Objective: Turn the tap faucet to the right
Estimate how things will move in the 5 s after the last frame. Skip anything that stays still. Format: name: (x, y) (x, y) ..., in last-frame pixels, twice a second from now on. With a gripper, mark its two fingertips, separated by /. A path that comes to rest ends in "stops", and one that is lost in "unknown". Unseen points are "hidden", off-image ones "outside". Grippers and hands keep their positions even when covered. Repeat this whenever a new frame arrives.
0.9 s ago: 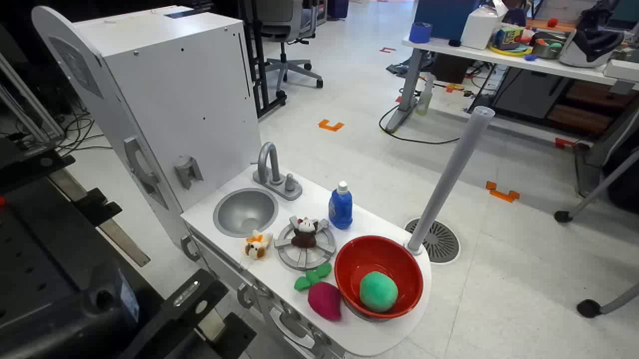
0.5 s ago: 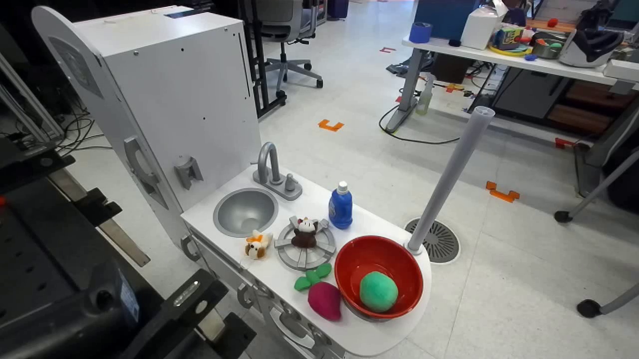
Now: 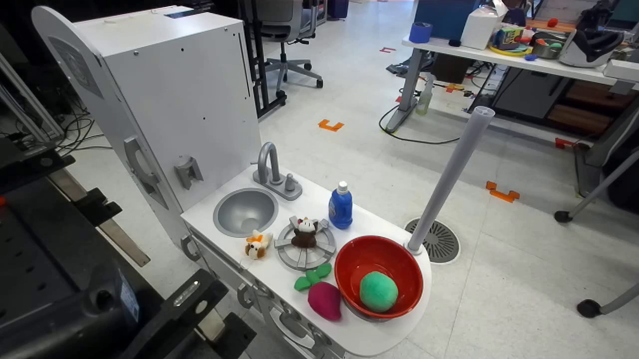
gripper: outside outside outside outside outside (284, 125)/(247, 121) (278, 161)/(244, 159) (285, 179)/(252, 177) (287, 168)/(254, 167) (292, 167)/(260, 166) (302, 166)/(271, 163)

